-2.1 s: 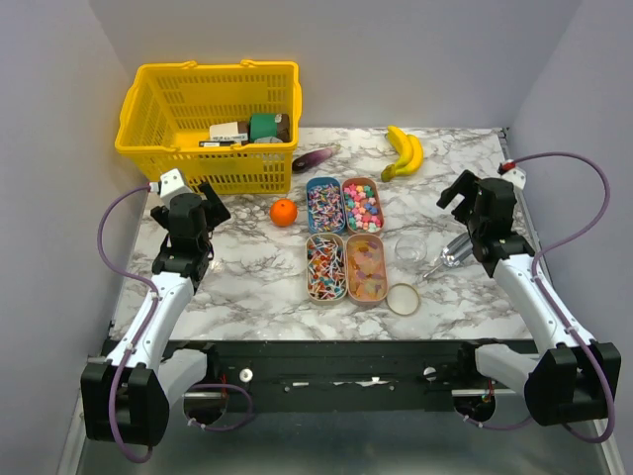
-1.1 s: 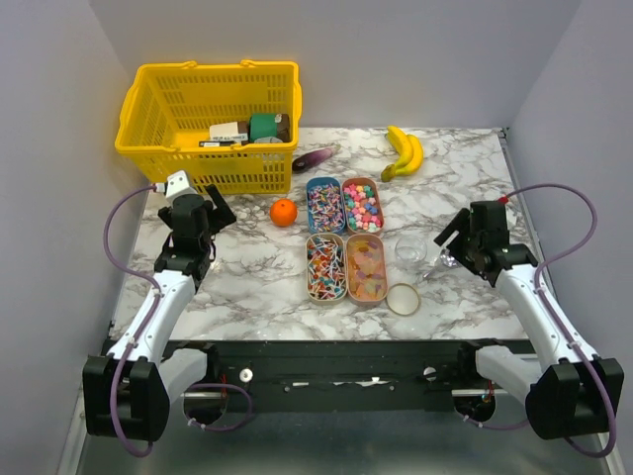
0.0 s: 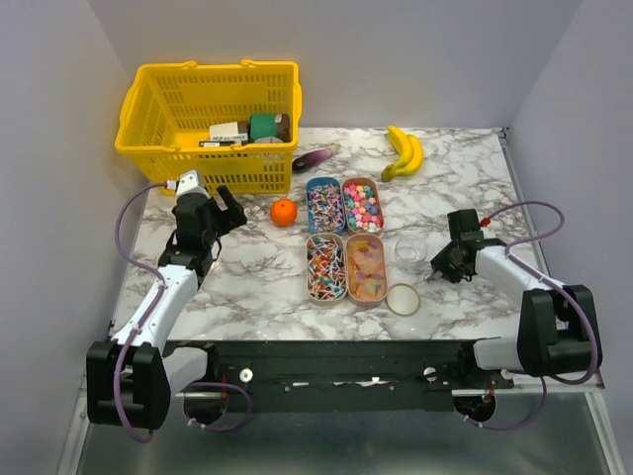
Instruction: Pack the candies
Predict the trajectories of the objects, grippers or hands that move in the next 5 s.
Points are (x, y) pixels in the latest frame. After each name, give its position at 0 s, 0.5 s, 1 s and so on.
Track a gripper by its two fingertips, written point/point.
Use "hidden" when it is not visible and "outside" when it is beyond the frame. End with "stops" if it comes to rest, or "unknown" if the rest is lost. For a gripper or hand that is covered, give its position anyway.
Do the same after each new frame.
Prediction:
metal scoop: (453, 254) (410, 234) (367, 214) (343, 227) (329, 245) (336, 253) (344, 255) stops
robot's left gripper: (212, 217)/(240, 206) (224, 206)/(250, 195) (266, 189)/(288, 189) (305, 202)/(321, 205) (314, 215)/(320, 218) (320, 232)/(321, 233) (325, 235)/(325, 235) stops
robot's right gripper: (436, 267)/(443, 275) (442, 257)/(442, 257) (375, 218)/(375, 218) (337, 258)/(337, 258) (344, 268)/(344, 268) (351, 272)/(351, 272) (357, 265)/(372, 250) (360, 264)/(372, 251) (359, 271)/(372, 257) (359, 269)/(367, 261) (360, 270)/(360, 269)

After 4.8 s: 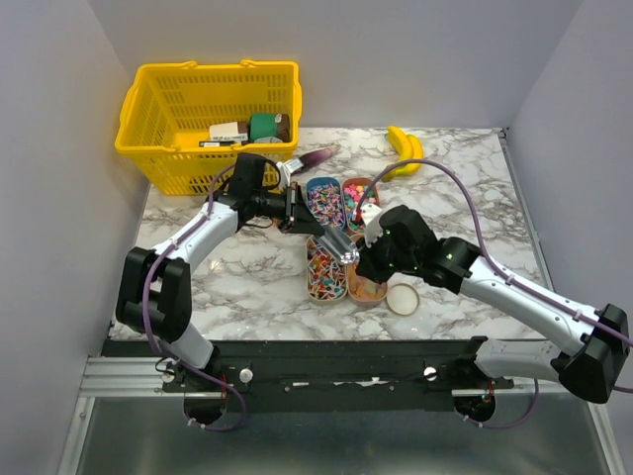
metal scoop: (343, 250) (350, 259) (367, 274) (378, 288) (372, 286) (364, 276) (361, 267) (361, 264) (362, 262) stops
robot's left gripper: (325, 231)/(325, 231) (320, 237)/(323, 236) (294, 217)/(315, 216) (286, 239)/(307, 238) (292, 248)/(306, 247) (295, 256)/(306, 256) (295, 256)/(306, 255) (296, 254)/(307, 254) (296, 253)/(307, 252) stops
robot's right gripper: (359, 268)/(360, 268) (360, 269)/(361, 269) (381, 289)/(382, 289) (392, 301)/(393, 301) (385, 305)/(386, 305) (375, 294)/(376, 294) (373, 292)/(374, 291) (373, 285)/(374, 285) (374, 287)/(376, 286) (376, 286)/(377, 285) (381, 287)/(382, 287)

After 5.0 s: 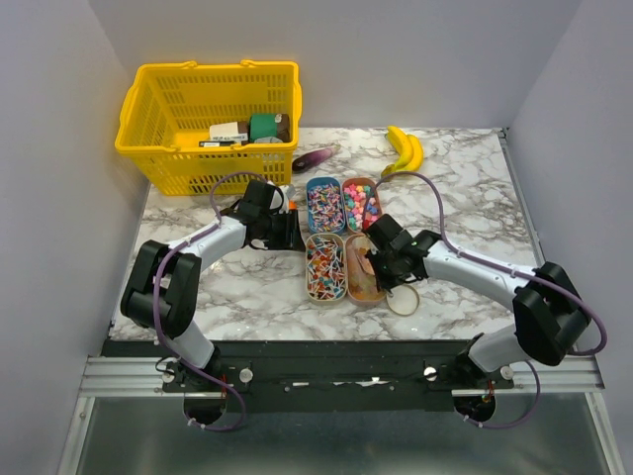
metal scoop: (367, 261) (368, 263) (390, 258) (399, 258) (406, 260) (408, 259) (407, 254) (405, 253) (402, 250) (371, 253) (349, 258)
robot's right gripper: (381, 287)/(382, 287) (380, 288)/(381, 288) (391, 283)/(392, 283) (403, 285)/(404, 285) (404, 291)/(406, 291) (400, 282)/(401, 283) (396, 274)/(396, 275) (393, 271)/(393, 272) (392, 268)/(392, 269) (373, 263)/(373, 263) (350, 285)/(351, 285)

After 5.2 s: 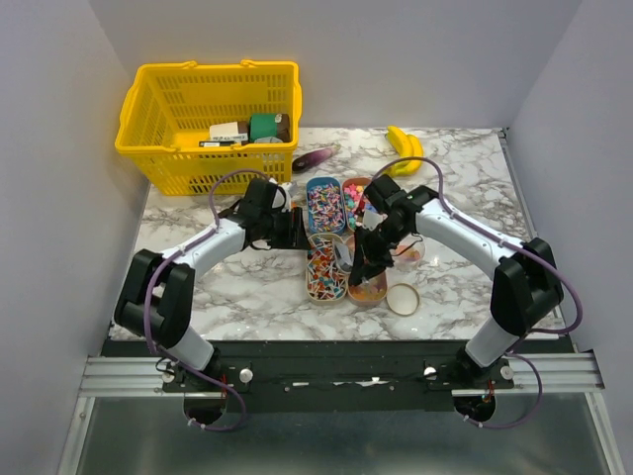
metal scoop: (345, 260) (343, 264) (345, 262) (350, 269) (368, 283) (369, 275) (367, 264) (366, 261) (366, 259) (367, 257) (374, 256)
robot's left gripper: (298, 247)/(311, 247) (312, 231)/(327, 233) (328, 247)/(340, 250) (327, 251)/(341, 255) (305, 239)/(326, 244) (294, 249)/(315, 253) (292, 251)/(310, 254) (291, 251)/(309, 254) stops
robot's right gripper: (351, 284)/(352, 285) (349, 293)/(350, 293) (358, 288)/(359, 288) (362, 290)/(363, 290) (377, 302)/(378, 302) (379, 295)/(380, 295) (375, 287)/(376, 287) (375, 284)/(376, 284) (377, 286)/(379, 286) (377, 283)/(378, 283) (382, 285)/(383, 285)

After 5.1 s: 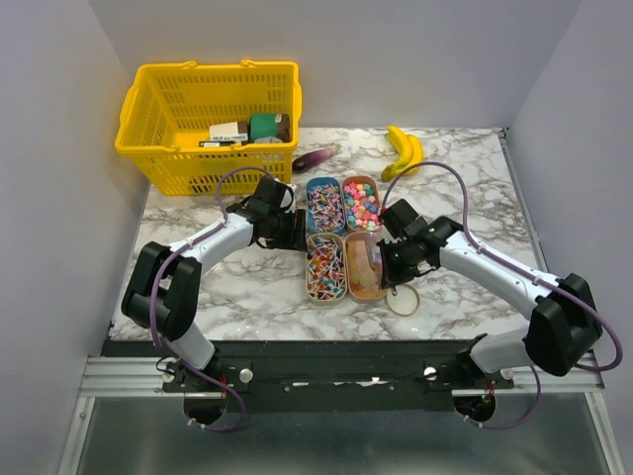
metal scoop: (376, 256) (388, 255) (398, 259) (401, 257) (401, 254) (394, 244) (365, 240) (334, 257) (329, 258) (326, 265) (325, 274)
robot's left gripper: (291, 248)/(307, 249) (291, 248)/(308, 249) (292, 246)/(308, 248) (292, 247)/(308, 248) (292, 246)/(308, 247) (292, 245)/(308, 246) (290, 244)/(310, 245) (298, 227)/(320, 229) (306, 236)/(322, 237) (297, 240)/(317, 241) (296, 245)/(312, 246)
robot's right gripper: (384, 286)/(385, 286) (390, 287)/(392, 287) (394, 291)/(395, 291) (391, 280)/(391, 281) (389, 272)/(389, 273) (388, 265)/(389, 266) (355, 267)/(356, 267) (344, 284)/(345, 284) (340, 281)/(341, 281) (341, 290)/(342, 289) (339, 304)/(340, 304)

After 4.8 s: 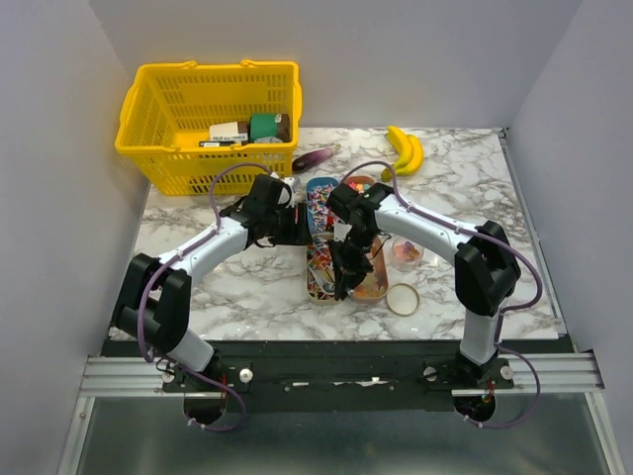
metal scoop: (325, 276) (325, 270) (325, 264) (323, 260) (323, 257) (324, 256) (326, 256) (331, 261) (335, 265) (337, 268) (356, 256)
robot's left gripper: (295, 241)/(313, 242) (300, 254)/(312, 254) (308, 257)/(310, 257) (309, 258)/(310, 258) (310, 257)/(310, 257) (312, 256)/(313, 256) (309, 256)/(315, 256) (306, 250)/(316, 249) (298, 242)/(309, 242) (290, 237)/(301, 236) (288, 236)/(300, 235)
robot's right gripper: (338, 299)/(339, 299) (340, 298)/(341, 299) (335, 292)/(336, 292) (334, 287)/(335, 287) (334, 289)/(335, 289) (338, 291)/(339, 291) (341, 292)/(342, 292) (345, 302)/(346, 302) (350, 304)/(351, 304) (351, 300)/(352, 299) (364, 288)/(365, 288)

